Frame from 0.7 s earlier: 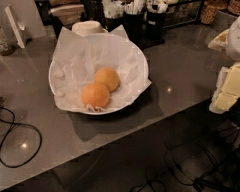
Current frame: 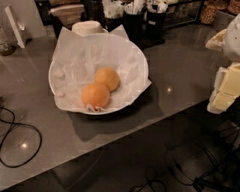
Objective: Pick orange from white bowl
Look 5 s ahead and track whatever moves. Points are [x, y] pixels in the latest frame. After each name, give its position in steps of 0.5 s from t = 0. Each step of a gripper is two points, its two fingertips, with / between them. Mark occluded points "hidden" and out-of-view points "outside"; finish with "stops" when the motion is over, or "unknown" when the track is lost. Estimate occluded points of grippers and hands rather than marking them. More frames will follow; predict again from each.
robot gripper: [206, 46]/[213, 112] [167, 47]/[185, 112] [129, 49]/[157, 111] [96, 50]/[134, 108] [75, 51]/[123, 100] [63, 52]/[117, 94] [64, 56]/[117, 94] [64, 61]/[116, 94] [71, 65]/[120, 99] [75, 67]/[122, 104] [71, 65]/[118, 102]

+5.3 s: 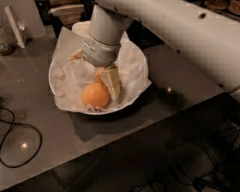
large deep-colored orange: [96, 96] [96, 96] [96, 96] [96, 96] [96, 96] [96, 96] [95, 96] [91, 94] [87, 92] [90, 93] [95, 89]
small yellowish orange: [107, 79] [107, 79] [107, 79] [107, 79] [107, 79] [107, 79] [107, 79] [107, 79] [106, 80] [109, 80] [113, 81]
robot gripper: [68, 61]/[115, 99] [67, 62]/[113, 101] [67, 63]/[112, 102] [68, 64]/[112, 104] [70, 66]/[112, 106] [71, 67]/[112, 108] [71, 69]/[111, 108] [68, 72]/[105, 106] [73, 81]/[99, 104] [77, 82]/[101, 105] [84, 76]/[105, 103]

